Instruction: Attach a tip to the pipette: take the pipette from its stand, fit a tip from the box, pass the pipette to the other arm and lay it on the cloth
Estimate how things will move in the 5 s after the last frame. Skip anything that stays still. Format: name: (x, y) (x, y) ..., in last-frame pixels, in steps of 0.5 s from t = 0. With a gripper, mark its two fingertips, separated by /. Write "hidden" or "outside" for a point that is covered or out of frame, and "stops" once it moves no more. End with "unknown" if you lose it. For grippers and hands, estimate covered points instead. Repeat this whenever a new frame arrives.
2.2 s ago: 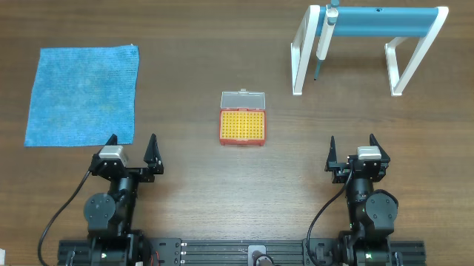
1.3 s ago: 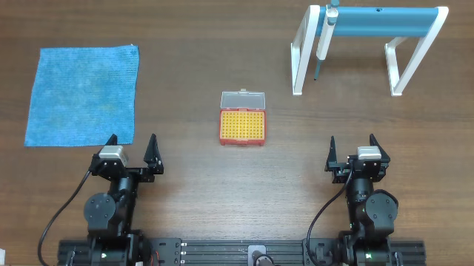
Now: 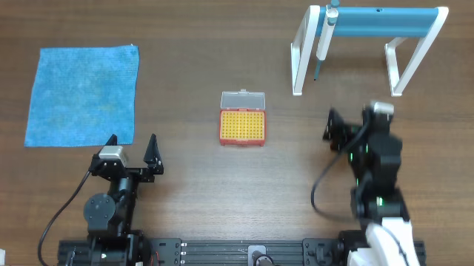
white and blue pipette: (326, 35) (326, 35) (326, 35) (331, 35) (337, 35) (300, 58) (252, 86) (238, 96) stops
robot's right gripper: (333, 104)/(363, 110) (317, 53)/(348, 53) (317, 47)/(347, 48) (316, 40)/(346, 41) (329, 41)/(333, 41) (327, 38)/(331, 38) (241, 88)/(244, 85) (230, 101)/(232, 99) stops

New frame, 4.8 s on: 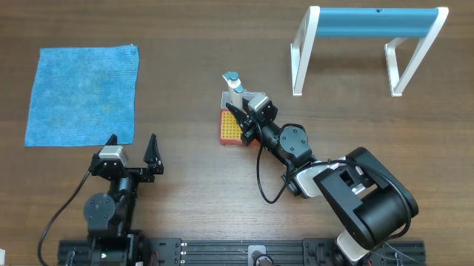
white and blue pipette: (236, 96) (235, 95) (235, 93) (229, 103) (223, 114) (217, 124) (215, 129) (205, 129) (147, 113) (60, 83) (72, 82)
yellow pipette tip: hidden hidden hidden hidden hidden (221, 197) (223, 202) (219, 198) (180, 167) (84, 140) hidden
robot's left gripper: (116, 132)/(152, 132) (116, 132)/(152, 132) (116, 132)/(152, 132) (116, 132)/(152, 132) (116, 132)/(152, 132) (179, 145)/(173, 144) (205, 109)/(203, 109) (222, 110)/(222, 110) (156, 115)/(157, 111) (39, 52)/(45, 50) (79, 67)/(85, 66)
robot's right gripper: (230, 100)/(233, 98) (229, 99)/(232, 97) (228, 97)/(231, 94) (224, 86)/(227, 83) (216, 117)/(219, 117) (209, 138)/(211, 138) (207, 146)/(208, 146) (206, 145)/(207, 145) (249, 124)/(254, 124) (297, 130)/(322, 143) (294, 133)/(317, 149)

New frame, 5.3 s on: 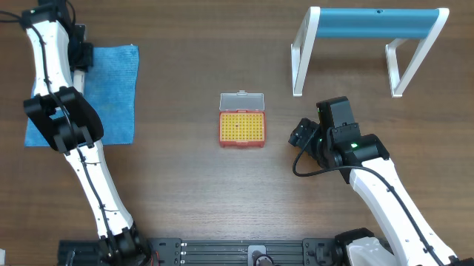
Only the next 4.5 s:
robot's left gripper: (78, 63)/(83, 63) (79, 66)/(90, 65) (40, 50)/(76, 47) (50, 125)/(93, 119) (107, 195)/(135, 181) (95, 121)/(137, 127) (118, 130)/(155, 134) stops
robot's right gripper: (294, 132)/(317, 149) (294, 132)/(317, 149) (306, 112)/(331, 126) (345, 141)/(378, 147) (353, 174)/(386, 183) (354, 174)/(386, 184) (354, 174)/(387, 184) (350, 173)/(390, 185) (337, 133)/(377, 136) (337, 135)/(377, 137)

